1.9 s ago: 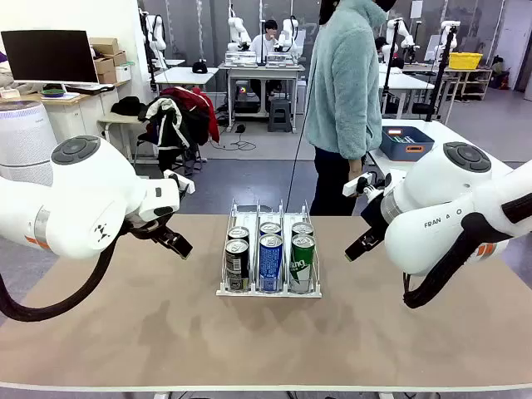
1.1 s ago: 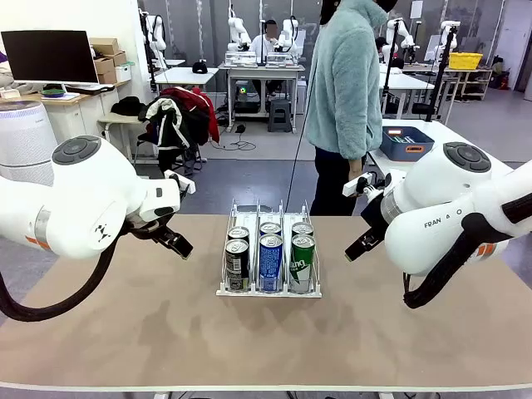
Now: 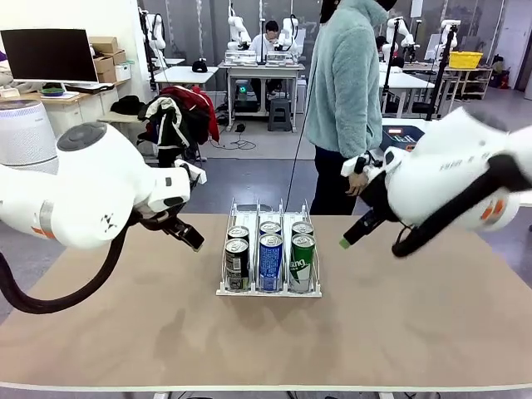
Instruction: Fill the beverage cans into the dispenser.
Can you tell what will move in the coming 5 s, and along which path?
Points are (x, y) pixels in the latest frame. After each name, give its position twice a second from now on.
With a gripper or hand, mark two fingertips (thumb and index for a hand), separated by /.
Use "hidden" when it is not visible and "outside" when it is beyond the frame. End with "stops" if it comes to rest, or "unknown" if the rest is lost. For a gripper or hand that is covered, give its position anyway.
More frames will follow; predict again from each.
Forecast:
robot's left gripper: (197, 249)/(171, 231) (189, 209)/(171, 193) (168, 155)/(152, 138) (167, 148)/(151, 131) (168, 123)/(154, 109) (151, 65)/(139, 56) (153, 51)/(140, 42) (153, 51)/(140, 42) (160, 57)/(150, 49) stops
robot's right gripper: (370, 226)/(347, 242) (381, 183)/(364, 196) (399, 139)/(380, 150) (401, 129)/(381, 140) (402, 114)/(382, 122) (420, 46)/(399, 48) (433, 19)/(410, 20) (432, 18)/(409, 20) (430, 23)/(410, 25) (423, 27)/(408, 30) (420, 28)/(408, 31)

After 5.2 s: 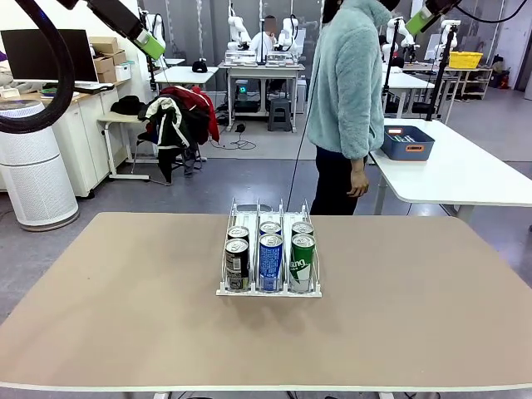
blue Pocari Sweat can: (402, 141) (402, 141) (402, 141) (402, 141) (402, 141) hidden hidden (379, 130) (339, 136) (299, 143) (258, 150)
blue plastic bin: (407, 143) (407, 143) (407, 143) (407, 143) (407, 143) (407, 143) (400, 135) (386, 135) (343, 142) (301, 150) (258, 157)
hand on the left: (367, 190)/(358, 196) (367, 190)/(358, 196) (367, 190)/(358, 196) (367, 190)/(358, 196) (394, 143)/(388, 154) (418, 142)/(420, 151) (406, 132)/(405, 142) (369, 130)/(366, 140) (318, 134)/(312, 142) (266, 139)/(258, 145) (214, 143)/(204, 147)
hand on the right: outside outside outside outside outside outside (397, 121)/(402, 122) (399, 121)/(406, 122) (366, 127)/(374, 136) (333, 132)/(343, 149) (300, 138)/(312, 162)
robot's left gripper: (161, 56)/(153, 51) (167, 47)/(160, 42) (169, 40)/(163, 36) stops

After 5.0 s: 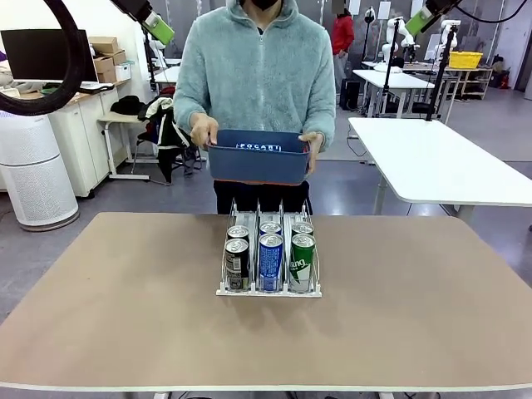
blue Pocari Sweat can: (258, 150) (257, 146) (261, 140) (261, 127) (257, 111) (254, 95) (235, 91) (202, 99) (179, 98) (161, 97) (162, 99)
blue plastic bin: (258, 157) (259, 155) (264, 149) (267, 144) (268, 140) (269, 137) (270, 137) (274, 139) (268, 139) (264, 140) (267, 143)
hand on the left: (214, 143)/(204, 147) (214, 140)/(198, 152) (238, 134)/(235, 142) (251, 122)/(259, 127) (248, 105)/(255, 115) (244, 89)/(251, 103) (224, 96)/(233, 102) (202, 91)/(186, 111) (189, 92)/(162, 106) (180, 93)/(144, 103) (184, 98)/(150, 112)
hand on the right: (300, 138)/(312, 162) (299, 134)/(312, 158) (304, 128)/(317, 150) (307, 122)/(320, 144) (308, 119)/(321, 141) (309, 116)/(322, 138) (310, 116)/(322, 139) (313, 118)/(326, 140) (307, 118)/(320, 140) stops

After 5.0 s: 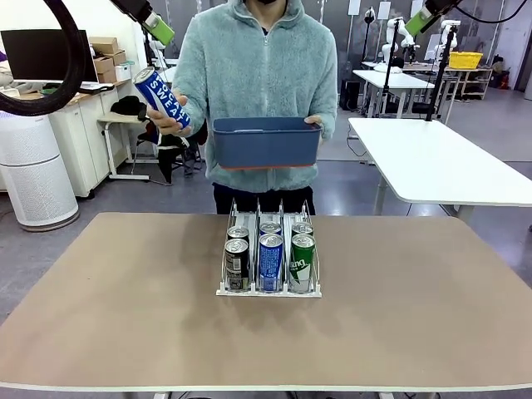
blue Pocari Sweat can: (162, 99) (163, 105) stops
blue plastic bin: (267, 143) (272, 145) (275, 145) stops
green beverage can: (257, 136) (264, 138) (267, 138) stops
hand on the left: (184, 98)/(150, 112) (185, 104)/(151, 118) (186, 107)/(153, 122) (187, 108)/(155, 123) (190, 108)/(157, 122) (190, 108)/(156, 121) (188, 107)/(154, 120) stops
hand on the right: (305, 121)/(319, 142) (312, 123)/(326, 144) (315, 124)/(329, 145) (316, 124)/(331, 145) (318, 125)/(332, 146) stops
robot's left gripper: (170, 41)/(164, 36) (170, 41)/(164, 36) (170, 42)/(163, 37) (147, 53)/(133, 37) (149, 69)/(133, 49) (155, 78)/(133, 60) (158, 78)/(135, 61) (161, 88)/(137, 74) (167, 92)/(142, 80) (171, 106)/(147, 94) (172, 106)/(148, 94)

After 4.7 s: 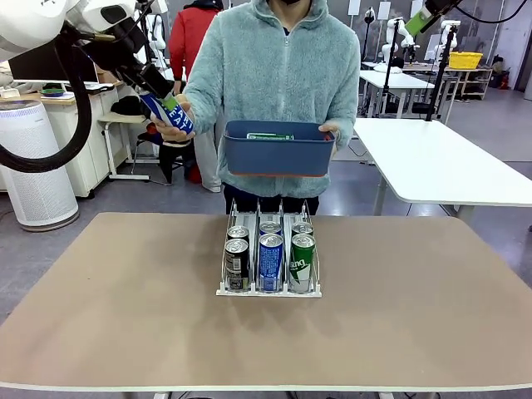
blue Pocari Sweat can: (166, 107) (166, 107) (165, 107) (165, 107) (164, 107) (165, 108) (165, 109) (165, 112) (165, 113) (164, 114) (168, 128)
hand on the left: (186, 105)/(153, 117) (186, 105)/(152, 117) (185, 105)/(152, 117) (185, 104)/(151, 117) (185, 104)/(151, 117) (185, 105)/(151, 117) (187, 104)/(153, 132) (192, 103)/(160, 150) (204, 107)/(184, 145) (216, 111)/(208, 139) (225, 114)/(225, 136)
hand on the right: (319, 128)/(333, 149) (319, 127)/(333, 148) (319, 127)/(333, 148) (319, 127)/(333, 148) (319, 126)/(333, 147) (319, 126)/(333, 147) (317, 124)/(332, 145) (316, 122)/(330, 143) (320, 120)/(332, 141) (325, 117)/(334, 139) (328, 116)/(336, 138)
robot's left gripper: (172, 107)/(148, 95) (172, 106)/(148, 94) (167, 106)/(160, 102) (164, 103)/(163, 103) (169, 106)/(154, 98) (169, 107)/(155, 99) (169, 107)/(155, 99) (169, 107)/(155, 99) (169, 107)/(155, 99) (169, 107)/(155, 99) (173, 116)/(156, 109)

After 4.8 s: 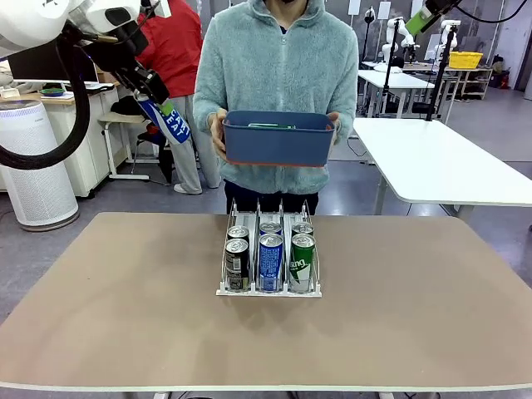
blue Pocari Sweat can: (164, 115) (174, 149) (183, 178) (189, 190) (209, 199) (249, 238) (258, 249) (262, 254) (268, 263) (266, 261) (265, 259)
blue Pocari Sweat can: (270, 263) (270, 263) (270, 263) (270, 263) (270, 263) (270, 263) (270, 263) (270, 261) (270, 256) (270, 252) (270, 248)
robot's left gripper: (169, 111)/(154, 103) (187, 131)/(166, 123) (197, 177)/(173, 169) (201, 185)/(177, 177) (220, 194)/(196, 187) (260, 236)/(241, 222) (267, 249)/(251, 233) (272, 252)/(256, 237) (277, 262)/(261, 248) (273, 257)/(257, 244) (272, 255)/(256, 243)

